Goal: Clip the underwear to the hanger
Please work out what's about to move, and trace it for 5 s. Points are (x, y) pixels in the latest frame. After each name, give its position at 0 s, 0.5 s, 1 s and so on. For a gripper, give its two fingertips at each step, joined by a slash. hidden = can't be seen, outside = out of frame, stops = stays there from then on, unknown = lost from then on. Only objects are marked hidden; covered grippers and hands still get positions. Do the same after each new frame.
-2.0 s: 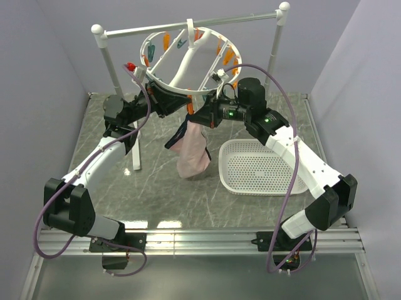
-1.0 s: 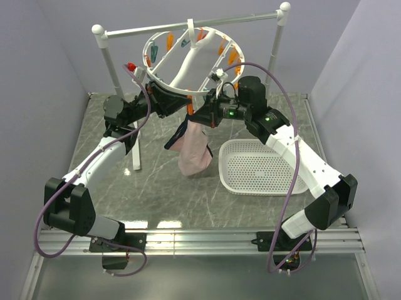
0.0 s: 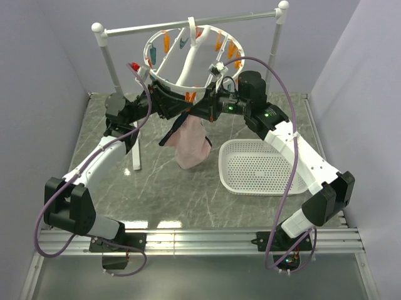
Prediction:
pink underwear with dark trim: (187, 141) (190, 137) (192, 136) (193, 138) (194, 138) (195, 136) (180, 131) (173, 134) (162, 134) (160, 140) (161, 141)
white round clip hanger: (194, 58) (193, 58) (187, 58) (190, 58) (189, 58) (189, 58) (187, 52) stops
robot's left gripper: (191, 99)/(193, 103) (185, 97)/(190, 104) (158, 112)/(166, 122) (161, 130)/(168, 143) (166, 134)/(170, 145) (168, 138)/(168, 138) (161, 134)/(161, 134) (150, 133)/(150, 133) (137, 138)/(137, 138) (138, 140)/(138, 140) (141, 142)/(141, 142)
robot's right gripper: (188, 111)/(188, 111) (189, 110)/(189, 110) (192, 109)/(192, 109) (193, 110)/(193, 110) (193, 110)/(193, 110) (197, 109)/(198, 108) (204, 116)/(209, 110) (208, 120)/(212, 107) (177, 139)/(176, 121) (149, 143)/(145, 123) (146, 147)/(142, 130)

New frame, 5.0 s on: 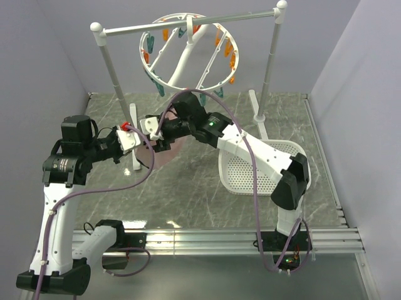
pink underwear with dark trim: (161, 141) (162, 138) (166, 138) (166, 138) (166, 137) (163, 137) (165, 137) (167, 139) (169, 137) (171, 137) (176, 133)
robot's left gripper: (141, 142)/(141, 142) (140, 142)/(141, 144) (134, 127)/(144, 146) (139, 129)/(147, 145) (144, 131)/(145, 133) (145, 130)/(145, 130) (147, 134)/(147, 134) (148, 133)/(148, 133) (149, 133)/(149, 133) (150, 131)/(150, 132) (138, 103)/(151, 114)
robot's right gripper: (146, 148)/(142, 131) (146, 137)/(146, 137) (148, 135)/(148, 135) (147, 131)/(147, 131) (148, 133)/(148, 133) (160, 140)/(158, 124) (153, 141)/(151, 123) (151, 137)/(151, 137) (152, 137)/(153, 126) (153, 132)/(153, 132) (163, 121)/(163, 121)

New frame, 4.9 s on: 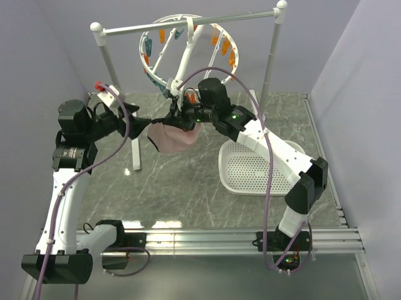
pink underwear with dark trim: (175, 133) (178, 133) (179, 134) (180, 134) (180, 134) (179, 133) (183, 129) stops
white round clip hanger: (189, 53) (188, 54) (188, 54) (188, 53) (189, 53) (189, 53) (187, 53) (180, 52) (176, 52) stops
robot's left gripper: (139, 108)/(151, 119) (153, 95)/(166, 102) (157, 93)/(170, 97) (160, 91)/(173, 94) (162, 85)/(172, 88) (166, 86)/(170, 87) (167, 87)/(170, 88) (166, 91)/(169, 92) (169, 94)/(172, 96) (171, 96)/(173, 98) (172, 97)/(174, 99)
robot's right gripper: (162, 122)/(162, 122) (167, 121)/(167, 121) (168, 123)/(168, 123) (169, 124)/(169, 124) (170, 124)/(170, 124) (172, 122)/(172, 122) (177, 116)/(177, 116) (178, 112)/(178, 112) stops

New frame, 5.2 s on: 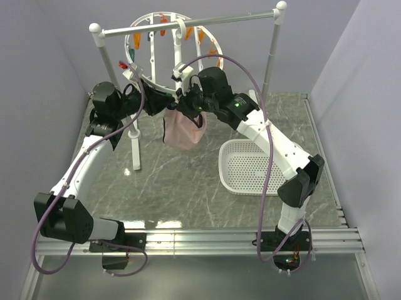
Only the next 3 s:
pink underwear with dark trim: (185, 127) (185, 127) (185, 125) (186, 124) (183, 122) (180, 120) (176, 119)
robot's left gripper: (172, 96)/(174, 98) (172, 97)/(174, 99) (168, 93)/(176, 98) (159, 96)/(170, 104) (152, 122)/(166, 128) (137, 127)/(156, 127) (121, 130)/(143, 130)
robot's right gripper: (178, 108)/(178, 108) (178, 106)/(178, 106) (178, 106)/(178, 106) (178, 107)/(178, 107) (179, 124)/(186, 113) (211, 126)/(225, 109) (257, 144)/(275, 137)

